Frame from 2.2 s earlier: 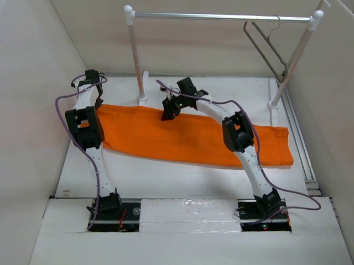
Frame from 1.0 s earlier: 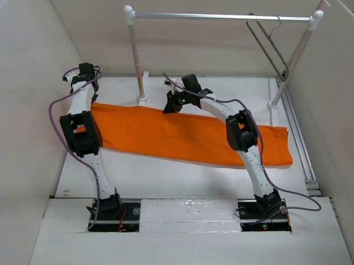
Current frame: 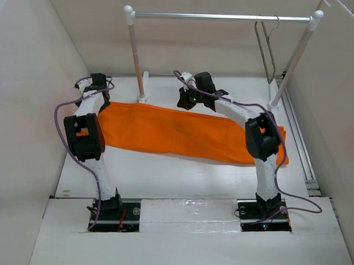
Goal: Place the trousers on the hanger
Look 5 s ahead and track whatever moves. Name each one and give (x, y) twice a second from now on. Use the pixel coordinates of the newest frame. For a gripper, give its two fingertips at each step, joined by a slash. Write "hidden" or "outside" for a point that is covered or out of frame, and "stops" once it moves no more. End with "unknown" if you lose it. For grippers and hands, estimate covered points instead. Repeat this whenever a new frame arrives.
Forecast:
orange trousers: (180, 134) (180, 134) (177, 140) (172, 143) (171, 144) (171, 144) (171, 144) (191, 146) (205, 147) (204, 148) (190, 146)
robot's left gripper: (89, 118)/(101, 109) (118, 135)/(125, 127) (108, 145)/(113, 134) (127, 129)/(128, 128) (171, 136)/(172, 136) (167, 140)/(169, 140) (166, 148)/(168, 147) (182, 162)/(185, 162) (207, 168)/(209, 169) (228, 174)/(229, 174) (128, 99)/(131, 98)
robot's right gripper: (177, 106)/(177, 106) (207, 143)/(207, 143) (219, 159)/(219, 159) (231, 145)/(238, 142) (269, 149)/(279, 155) (274, 162)/(283, 176) (275, 154)/(275, 154) (299, 114)/(299, 114) (306, 105)/(306, 105) (274, 99)/(274, 99) (188, 92)/(188, 92)

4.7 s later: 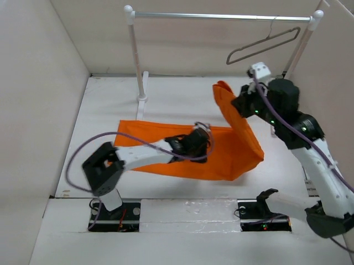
orange trousers: (202, 148) (180, 145) (169, 151) stops
robot's left gripper: (206, 159)/(207, 159) (96, 86)/(98, 84) (96, 90)/(101, 86) (139, 141)/(143, 138) (125, 143)/(128, 140) (154, 131)/(157, 129) (158, 120)/(162, 119) (161, 113)/(166, 112) (161, 119)/(167, 118) (160, 122)/(167, 121) (160, 123)/(166, 122)
robot's right gripper: (233, 100)/(233, 100) (150, 101)/(150, 101) (138, 154)/(143, 148) (194, 162)/(194, 162) (201, 174)/(201, 174) (213, 163)/(213, 163) (210, 136)/(220, 130) (243, 68)/(259, 69) (238, 54)/(247, 58) (233, 55)/(239, 60) (233, 54)/(238, 57)

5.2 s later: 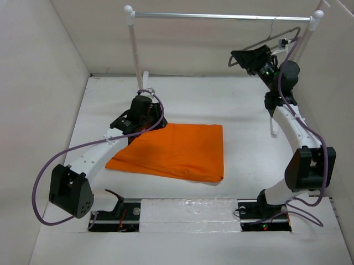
grey clothes hanger: (265, 45) (266, 44) (264, 44) (269, 41) (266, 53) (265, 70) (253, 89) (239, 106) (226, 133) (225, 155) (222, 152)
robot's left gripper: (160, 123)/(167, 122) (160, 125)/(166, 124) (159, 126)/(165, 125) (165, 105)/(172, 104) (203, 73)/(212, 73) (227, 84)/(237, 84) (232, 102)/(242, 103) (235, 111)/(237, 111) (224, 134)/(225, 134) (225, 156)/(226, 156) (223, 154)/(224, 153)
robot's right gripper: (233, 51)/(238, 55) (233, 48)/(236, 53) (235, 41)/(237, 44) (234, 48)/(235, 49) (232, 70)/(233, 70) (232, 93)/(233, 93) (224, 114)/(224, 114) (217, 128)/(217, 128) (230, 145)/(236, 143) (238, 146)/(238, 146) (230, 148)/(231, 147)

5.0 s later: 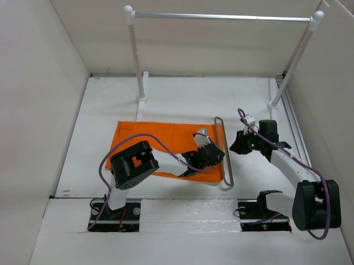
orange trousers: (169, 151) (169, 151) (169, 151) (169, 151) (169, 151) (169, 151) (169, 151) (183, 150) (208, 148) (206, 147) (203, 142)
grey clothes hanger: (222, 152) (222, 154) (220, 155) (219, 155) (218, 154) (218, 153) (218, 153) (214, 153) (206, 152) (202, 148) (201, 137)
robot's left gripper: (223, 154)/(224, 153) (223, 157)/(225, 156) (218, 158)/(220, 157) (220, 157)/(221, 156) (219, 156)/(220, 155) (219, 156)/(220, 156) (218, 156)/(220, 156) (217, 154)/(218, 154) (205, 152)/(207, 152) (202, 150)/(204, 150) (203, 135)/(205, 135)
robot's right gripper: (229, 148)/(231, 147) (220, 150)/(223, 149) (216, 150)/(220, 150) (224, 148)/(228, 148) (220, 151)/(223, 151) (218, 151)/(223, 150) (216, 150)/(217, 150) (228, 146)/(228, 146) (261, 142)/(261, 142) (259, 144)/(259, 144) (250, 138)/(256, 139)

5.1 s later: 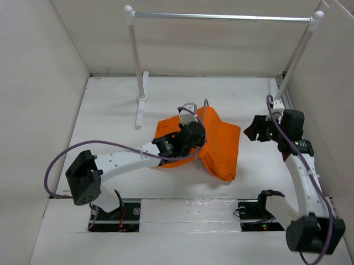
orange trousers: (202, 141) (206, 141) (206, 140) (204, 130) (205, 110) (224, 104) (252, 80) (269, 59) (265, 64) (265, 74) (261, 76)
grey clothes hanger: (201, 134) (205, 133) (206, 133) (204, 124) (209, 106) (228, 92) (258, 66) (277, 43) (275, 46) (276, 53) (275, 51)
robot's left gripper: (203, 131)/(204, 130) (209, 129)/(211, 129) (208, 128)/(210, 128) (202, 125)/(203, 125) (209, 101)/(218, 100) (203, 77)/(216, 78) (185, 100)/(197, 102) (185, 118)/(196, 120) (186, 120)/(198, 122) (185, 119)/(200, 121) (174, 100)/(193, 98)
robot's right gripper: (244, 131)/(253, 130) (204, 157)/(211, 152) (190, 149)/(199, 147) (192, 148)/(193, 148) (198, 128)/(199, 128) (222, 105)/(223, 106) (255, 76)/(255, 78) (265, 48)/(264, 49) (263, 50)/(262, 51) (271, 53)/(269, 57) (286, 53)/(294, 60)

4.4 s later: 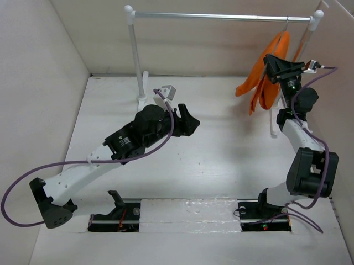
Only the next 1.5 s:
orange trousers: (266, 73) (259, 79) (261, 74) (258, 78)
robot's left gripper: (186, 120)/(199, 122) (174, 102)/(194, 101) (171, 98)/(191, 95) (141, 128)/(159, 125)
robot's right gripper: (268, 53)/(266, 56) (282, 52)/(290, 58) (282, 64)/(300, 63) (248, 144)/(267, 132)

